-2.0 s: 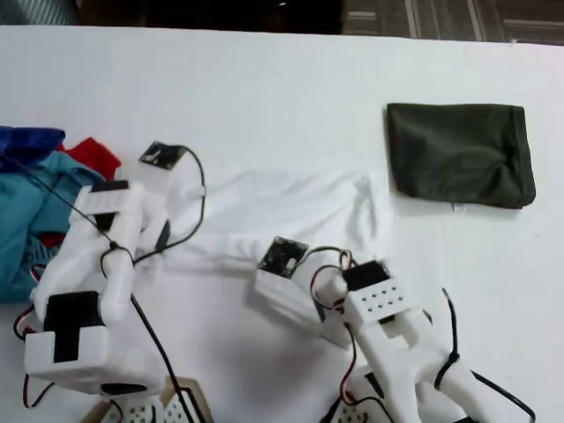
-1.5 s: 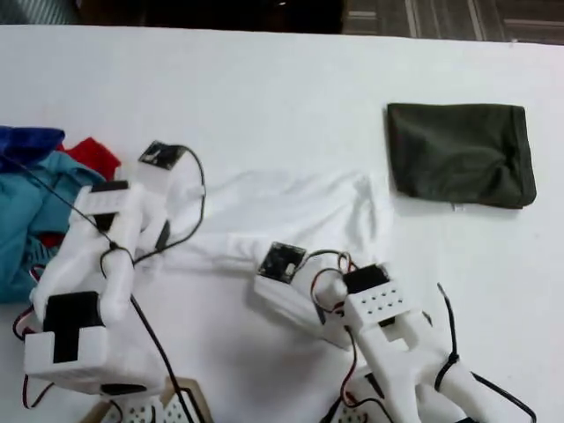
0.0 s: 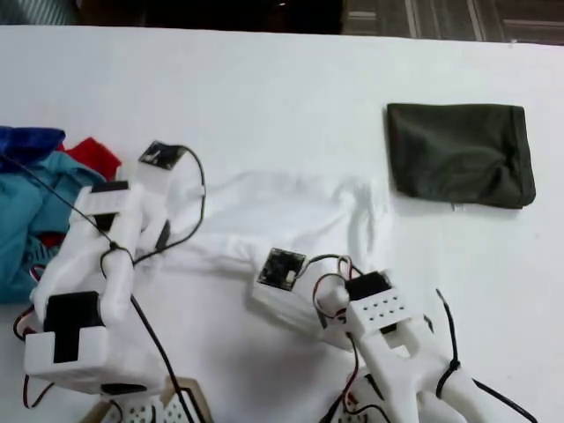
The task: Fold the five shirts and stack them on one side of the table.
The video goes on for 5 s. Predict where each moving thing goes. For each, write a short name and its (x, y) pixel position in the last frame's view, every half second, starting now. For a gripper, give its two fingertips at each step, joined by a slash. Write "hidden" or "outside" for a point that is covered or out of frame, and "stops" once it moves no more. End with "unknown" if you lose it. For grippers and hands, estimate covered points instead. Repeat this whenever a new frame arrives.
white shirt: (270, 230) (270, 229) (270, 229) (269, 228) (268, 226) (266, 223) (264, 219) stops
right gripper: (312, 325)/(316, 316) (328, 311)/(332, 303) (333, 305)/(337, 297) (316, 296)/(320, 288) (291, 286)/(294, 278) (305, 254)/(310, 246) (320, 222)/(325, 214) (334, 189)/(340, 182) (311, 216)/(318, 207) (302, 198)/(310, 189) (304, 188)/(311, 181)

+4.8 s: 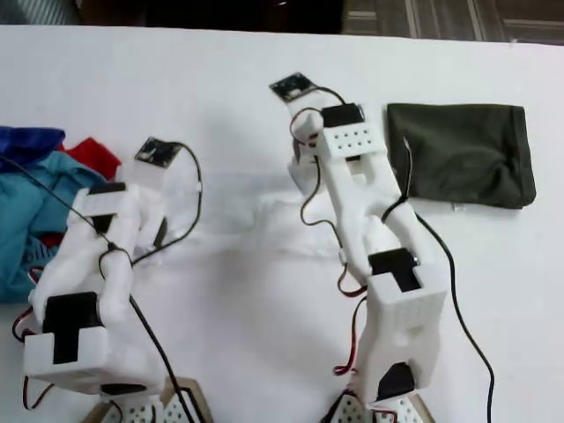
left gripper: (151, 243)/(143, 240) (151, 243)/(143, 240) (151, 243)/(143, 240) (151, 243)/(143, 240) (151, 243)/(143, 240) (152, 240)/(144, 236) (155, 229)/(147, 222) (148, 231)/(141, 217) (141, 233)/(135, 213) (140, 234)/(133, 208) (165, 234)/(146, 201)
right gripper: (310, 189)/(317, 182) (294, 188)/(301, 181) (284, 188)/(291, 181) (309, 192)/(316, 185) (350, 211)/(357, 204) (369, 215)/(376, 209) (365, 205)/(372, 199) (374, 215)/(381, 209) (383, 226)/(390, 220) (388, 229)/(396, 222) (379, 200)/(386, 193)

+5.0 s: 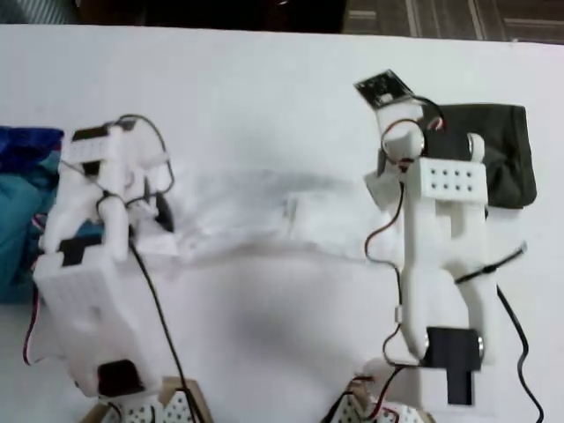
white shirt: (271, 214) (273, 216) (276, 217) (279, 219) (286, 221) (294, 224) stops
left gripper: (165, 234)/(146, 201) (189, 227)/(175, 202) (212, 220)/(203, 204) (236, 212)/(231, 205) (270, 211)/(261, 197) (303, 209)/(290, 189) (286, 205)/(276, 189) (250, 196)/(244, 188) (232, 185)/(225, 177) (185, 198)/(177, 191) (157, 209)/(150, 203)
right gripper: (379, 200)/(386, 193) (394, 227)/(402, 222) (409, 254)/(418, 252) (425, 281)/(434, 281) (425, 281)/(434, 281) (425, 281)/(434, 281) (425, 281)/(434, 281) (423, 266)/(432, 265) (411, 225)/(419, 222) (362, 206)/(370, 202) (334, 191)/(342, 187)

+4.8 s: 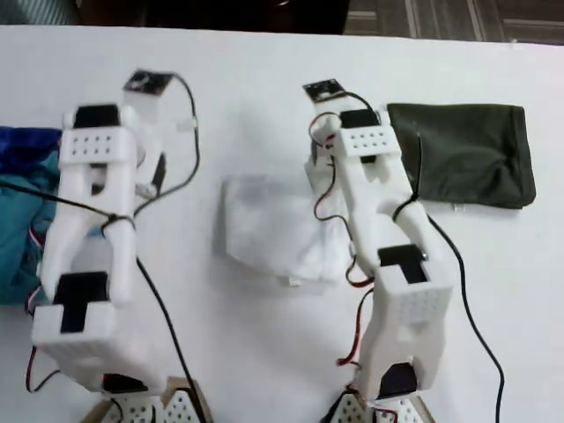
white shirt: (295, 226) (297, 223) (299, 220) (301, 217) (301, 217) (298, 216) (297, 215) (299, 214) (302, 213) stops
left gripper: (157, 205)/(149, 199) (158, 214)/(150, 208) (160, 222)/(152, 217) (161, 231)/(153, 226) stops
right gripper: (332, 194)/(340, 189) (338, 187)/(345, 182) (343, 181)/(351, 175) (349, 174)/(356, 168) (351, 230)/(358, 224) (336, 256)/(343, 250) (341, 244)/(348, 238) (351, 239)/(359, 232) (364, 242)/(371, 236) (377, 246)/(384, 240) (345, 240)/(352, 234)

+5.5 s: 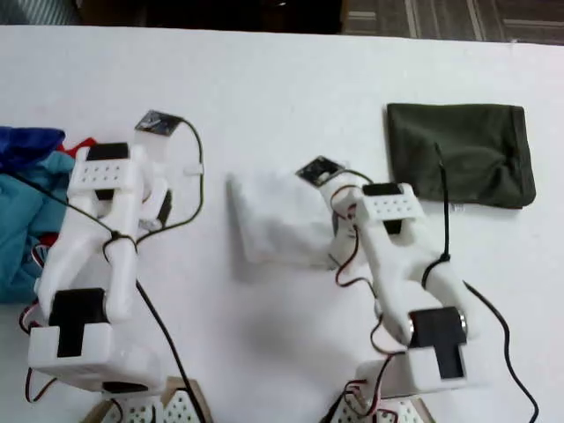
left gripper: (162, 234)/(154, 228) (161, 229)/(153, 224) (215, 205)/(207, 199) (250, 221)/(241, 218) (263, 240)/(254, 237) (255, 249)/(246, 246) (257, 253)/(248, 249) (255, 252)/(246, 248) (253, 250)/(244, 247) (252, 250)/(243, 247) (251, 236)/(243, 232)
right gripper: (340, 256)/(347, 250) (362, 242)/(369, 236) (385, 227)/(392, 221) (387, 186)/(396, 185) (376, 176)/(385, 175) (371, 179)/(380, 178) (366, 188)/(375, 187) (355, 185)/(364, 184) (344, 183)/(353, 181) (344, 182)/(353, 180) (364, 173)/(373, 171)

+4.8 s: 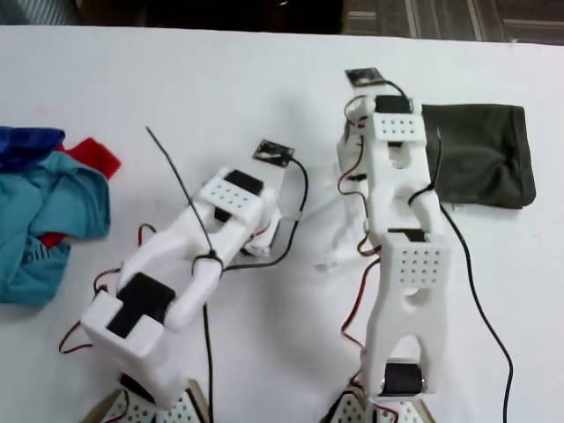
left gripper: (253, 252)/(244, 249) (249, 211)/(241, 208) (246, 190)/(237, 188) (247, 192)/(238, 189) (237, 174)/(228, 172) (211, 179)/(202, 177) (180, 208)/(171, 208) stops
right gripper: (353, 183)/(362, 182) (381, 159)/(389, 156) (364, 209)/(372, 204) (380, 256)/(388, 251) (372, 218)/(380, 214) (360, 199)/(369, 197) (344, 211)/(356, 205) (340, 218)/(365, 205) (339, 221)/(365, 207) (338, 222)/(360, 210) (337, 221)/(348, 214)

